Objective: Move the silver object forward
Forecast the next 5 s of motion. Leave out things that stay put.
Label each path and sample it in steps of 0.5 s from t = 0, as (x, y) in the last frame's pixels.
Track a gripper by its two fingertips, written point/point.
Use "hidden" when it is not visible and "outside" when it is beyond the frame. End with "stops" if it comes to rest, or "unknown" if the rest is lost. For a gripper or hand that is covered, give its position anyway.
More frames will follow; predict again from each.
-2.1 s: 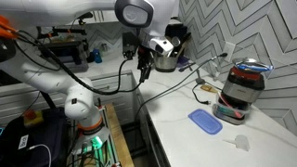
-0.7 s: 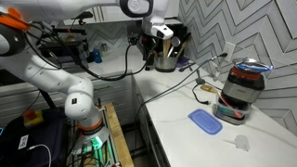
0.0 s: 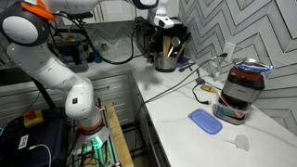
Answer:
gripper: (150, 58)/(149, 51) (159, 53)/(159, 47) (160, 55)/(159, 49) (162, 55)/(161, 49) (165, 57)/(164, 52) (165, 60)/(164, 55) (165, 59)/(163, 54) (167, 59)/(166, 55) (166, 63)/(165, 60) (165, 64)/(165, 63) (166, 63)/(166, 63)

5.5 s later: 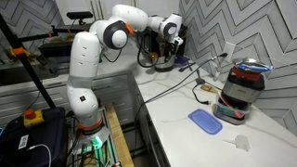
silver pot holding utensils: (164, 61) (153, 60) (143, 58) (143, 59) (142, 60) (140, 59) (141, 61) (142, 65) (143, 67) stops
cream plastic ladle: hidden hidden (157, 72) (157, 72) (157, 72) (157, 72) (157, 72) (160, 73) (162, 74) stops
gripper: (166, 62)/(166, 62) (154, 59)/(154, 59) (147, 58)/(146, 58) (145, 61)/(145, 60) (143, 60)/(143, 60) (142, 60)/(142, 59) (144, 63)/(144, 63) (144, 68)/(144, 67) (147, 68)/(146, 68) (148, 65)/(148, 64) (150, 66)/(149, 66)

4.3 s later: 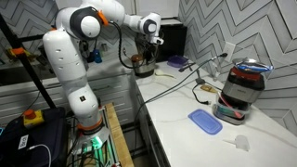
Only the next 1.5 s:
gripper: (148, 65)/(147, 65) (149, 65)/(149, 65) (151, 64)/(149, 63) (154, 57)/(149, 54)

